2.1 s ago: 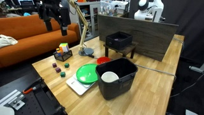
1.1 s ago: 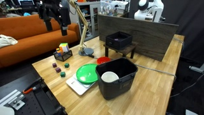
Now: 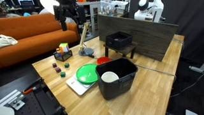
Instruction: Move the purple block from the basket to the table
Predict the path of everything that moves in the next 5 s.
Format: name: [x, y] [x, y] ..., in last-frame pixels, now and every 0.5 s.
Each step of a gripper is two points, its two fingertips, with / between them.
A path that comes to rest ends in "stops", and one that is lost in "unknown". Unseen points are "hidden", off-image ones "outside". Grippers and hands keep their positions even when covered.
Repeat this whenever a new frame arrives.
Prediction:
gripper: [80, 33]/[66, 31] [80, 33]/[66, 31] [88, 32]/[73, 29] [97, 31]/[81, 28] [97, 31]/[81, 28] [106, 30]/[90, 28] [109, 30]/[94, 28] [109, 30]/[93, 28] [110, 31]/[95, 28] [119, 34]/[105, 32] [120, 34]/[106, 31]

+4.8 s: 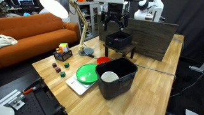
gripper: [120, 34]/[106, 31] [119, 34]/[106, 31] [119, 31]/[106, 28] [122, 33]/[110, 30] [123, 33]/[111, 30] [121, 32]/[110, 29] [121, 33]/[111, 30] [119, 34]/[111, 30] [118, 36]/[112, 32] [118, 37]/[111, 33] [118, 38]/[111, 34]

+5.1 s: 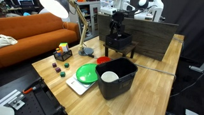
purple block: [116, 40] [116, 40] [116, 40] [116, 40] [118, 34] [117, 29] [110, 25] [99, 28] [89, 35] [90, 36] [84, 47]
gripper: [118, 40]/[111, 36] [120, 44]/[114, 39] [119, 43]/[115, 40] [117, 43]/[115, 41] [119, 36]/[117, 35] [119, 31]/[117, 30] [111, 27]/[109, 26] [98, 31]/[97, 30] [89, 38]/[88, 36] [89, 38]/[88, 36] [85, 50]/[84, 48]

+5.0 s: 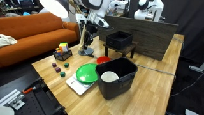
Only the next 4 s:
purple block: [84, 47] [81, 55] [80, 56] [81, 56] [80, 58] [77, 60] [74, 61] [73, 62] [73, 62]
gripper: [85, 50]/[84, 48] [80, 59]/[79, 57] [80, 59]/[79, 57] [82, 58]/[81, 56] [80, 61]/[80, 59] [80, 62]/[78, 59] [82, 62]/[79, 56] [85, 58]/[82, 51] [83, 56]/[81, 49]

